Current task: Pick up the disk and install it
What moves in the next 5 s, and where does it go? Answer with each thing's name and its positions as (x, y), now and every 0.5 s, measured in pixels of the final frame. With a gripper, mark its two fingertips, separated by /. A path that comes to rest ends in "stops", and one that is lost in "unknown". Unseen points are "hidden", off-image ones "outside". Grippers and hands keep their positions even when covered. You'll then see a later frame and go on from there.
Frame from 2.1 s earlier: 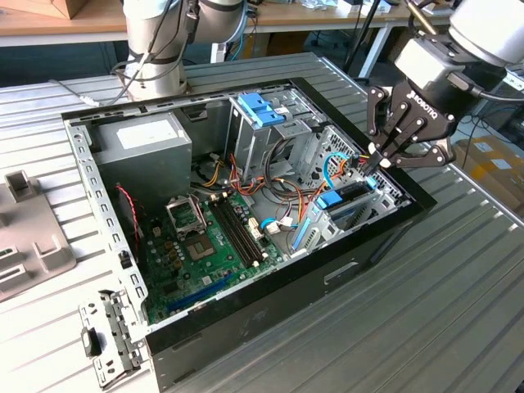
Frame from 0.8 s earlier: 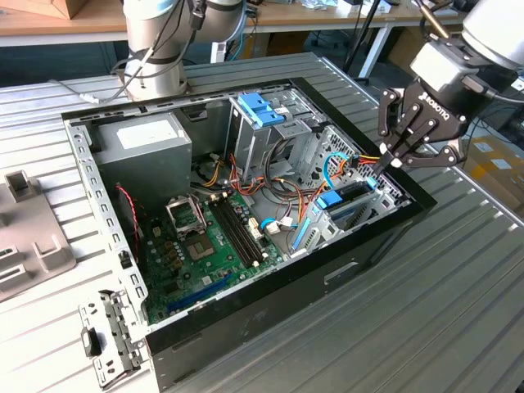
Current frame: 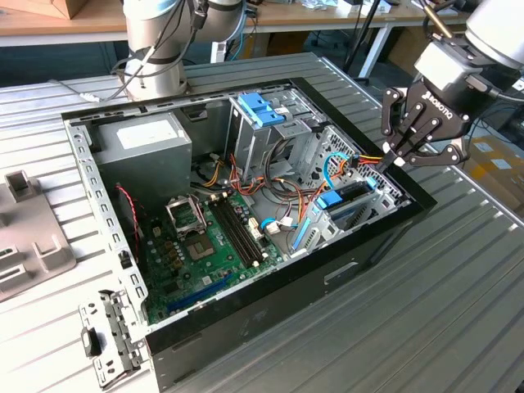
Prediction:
gripper: (384, 165)/(385, 166) (384, 165)/(385, 166) (381, 161)/(389, 170) (379, 158)/(391, 172) (381, 158)/(394, 172) (383, 158)/(395, 172) (385, 157)/(398, 171) (390, 157)/(402, 170) stops

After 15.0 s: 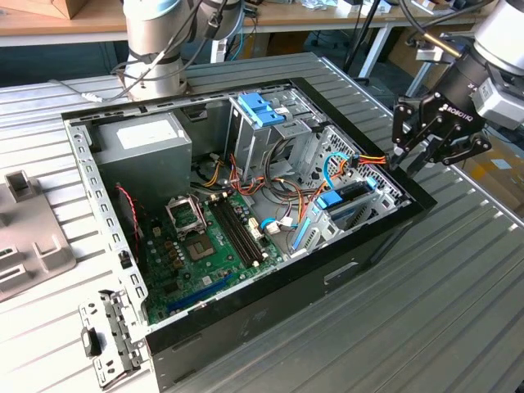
gripper: (395, 162)/(411, 169) (396, 162)/(412, 169) (396, 162)/(412, 169) (398, 162)/(413, 169) (395, 160)/(411, 167) (389, 155)/(405, 162) (386, 156)/(401, 162) (384, 155)/(399, 161) (383, 156)/(398, 162) (383, 156)/(398, 162) (388, 158)/(393, 160)

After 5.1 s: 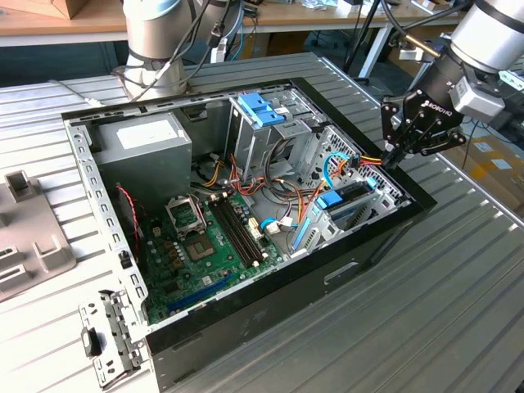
multicolored power cable with black connectors: (355, 163) (355, 163) (352, 160) (347, 157) (344, 159) (341, 160) (339, 161) (336, 163) (333, 165) (330, 166) (328, 167)
blue SATA data cable: (332, 167) (332, 167) (332, 167) (332, 167) (331, 167) (331, 167) (329, 168) (327, 169) (325, 170) stops
gripper: (388, 158)/(393, 160) (388, 158)/(393, 160) (388, 155)/(393, 157) (382, 153)/(386, 154) (378, 154)/(382, 155) (374, 156)/(378, 157) (370, 158)/(374, 159) (367, 160)/(370, 161) (364, 161)/(368, 163) (361, 163)/(365, 164) (358, 164)/(362, 166)

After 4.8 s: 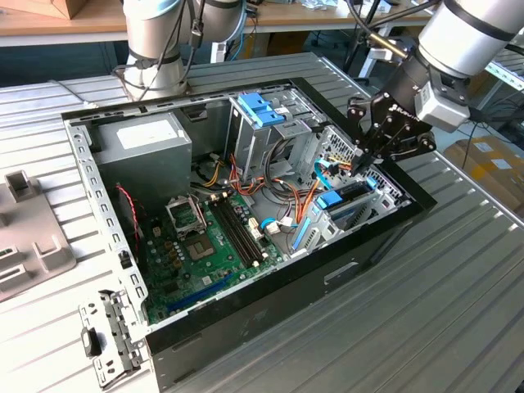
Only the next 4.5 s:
multicolored power cable with black connectors: (329, 167) (327, 168) (325, 169) (323, 171) (320, 173) (318, 175) (316, 176) (314, 178) (312, 179) (310, 181)
blue SATA data cable: (323, 172) (322, 173) (321, 175) (320, 176) (319, 177) (318, 179) (317, 180) stops
gripper: (359, 164)/(363, 166) (356, 166)/(360, 167) (354, 167)/(357, 169) (350, 169)/(354, 170) (347, 170)/(351, 172) (345, 172)/(349, 174) (342, 174)/(346, 175) (340, 175)/(344, 176) (337, 176)/(341, 178) (334, 178)/(338, 179)

